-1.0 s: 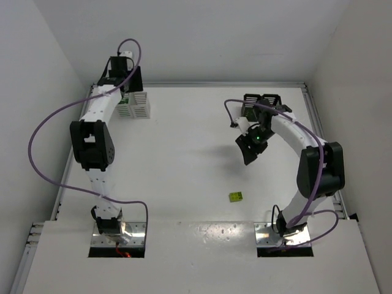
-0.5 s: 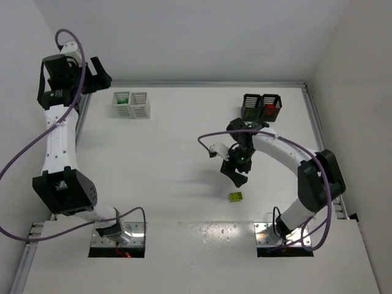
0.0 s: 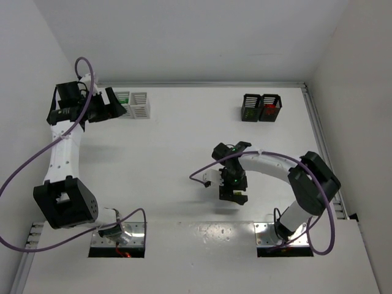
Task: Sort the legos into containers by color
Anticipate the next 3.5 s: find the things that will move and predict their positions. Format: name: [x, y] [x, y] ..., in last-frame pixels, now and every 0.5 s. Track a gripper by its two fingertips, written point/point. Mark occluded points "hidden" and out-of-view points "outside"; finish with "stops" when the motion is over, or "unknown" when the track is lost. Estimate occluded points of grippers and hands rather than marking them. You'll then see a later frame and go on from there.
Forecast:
lime green lego brick: [236, 197] [235, 195] [225, 177] hidden [257, 92] [250, 98] [250, 111] [251, 113]
robot's left gripper: [108, 114]/[126, 110] [108, 118]/[126, 113] [109, 122]/[127, 118] [107, 120]/[126, 116] [110, 124]/[128, 119] [111, 125]/[128, 119] [111, 125]/[128, 120] [114, 127]/[135, 132]
robot's right gripper: [241, 204]/[239, 186] [235, 202]/[234, 186] [231, 193]/[231, 186] [216, 123]/[220, 118] [253, 87]/[259, 86] [246, 95]/[252, 94] [244, 97]/[256, 96] [251, 138]/[263, 132]

